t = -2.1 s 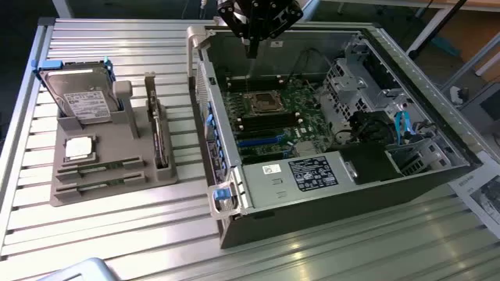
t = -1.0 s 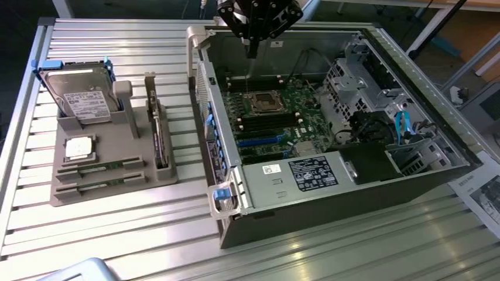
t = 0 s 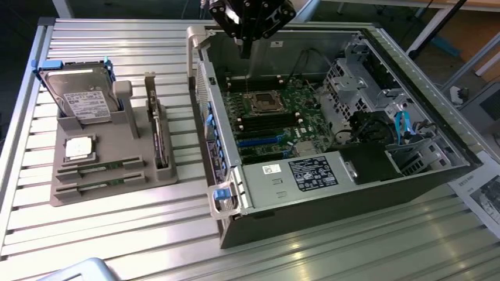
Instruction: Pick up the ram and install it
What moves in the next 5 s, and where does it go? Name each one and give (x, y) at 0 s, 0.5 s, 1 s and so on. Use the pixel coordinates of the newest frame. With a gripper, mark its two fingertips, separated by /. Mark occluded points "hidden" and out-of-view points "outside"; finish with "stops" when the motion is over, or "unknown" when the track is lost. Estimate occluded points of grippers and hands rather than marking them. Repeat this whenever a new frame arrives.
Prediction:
black robot gripper: (243, 58)/(248, 58) (237, 58)/(242, 58) (228, 58)/(232, 58) (219, 59)/(224, 59) (209, 59)/(214, 59) (203, 59)/(207, 59) (194, 60)/(198, 60) (185, 60)/(191, 60) (177, 60)/(183, 60) (168, 60)/(174, 60) (159, 61)/(165, 61)

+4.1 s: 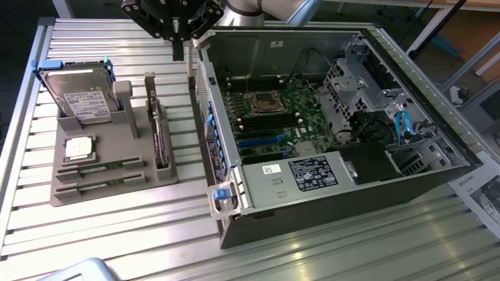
black robot gripper: (176, 60)/(181, 60) (167, 61)/(172, 61) (158, 61)/(163, 61) (148, 61)/(154, 61) (140, 62)/(146, 62) (133, 62)/(138, 62) (124, 62)/(130, 62) (115, 62)/(121, 62) (107, 63)/(113, 63) (99, 63)/(106, 63) (92, 63)/(98, 63)

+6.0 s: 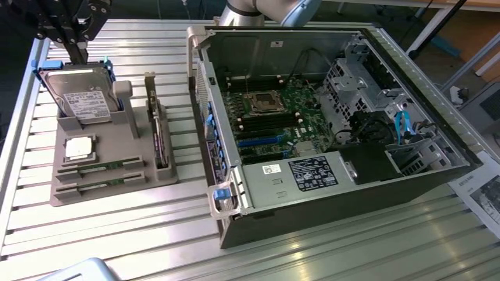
black robot gripper: (77, 64)/(83, 64) (77, 64)/(83, 64) (76, 65)/(83, 65) (76, 68)/(82, 68) (76, 70)/(82, 70) (75, 73)/(81, 73) (75, 76)/(81, 76) (74, 80)/(80, 80) (73, 84)/(79, 84) (72, 88)/(79, 88) (72, 91)/(78, 91)

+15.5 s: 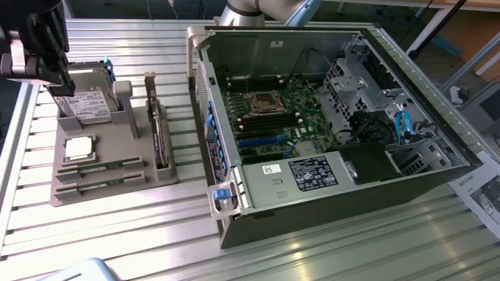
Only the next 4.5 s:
black robot gripper: (64, 95)/(66, 91) (64, 96)/(66, 92) (65, 96)/(66, 92) (65, 97)/(66, 93) (65, 98)/(67, 94) (66, 99)/(67, 96) (66, 100)/(68, 96) (67, 102)/(69, 98) (68, 104)/(69, 100) (69, 107)/(70, 103)

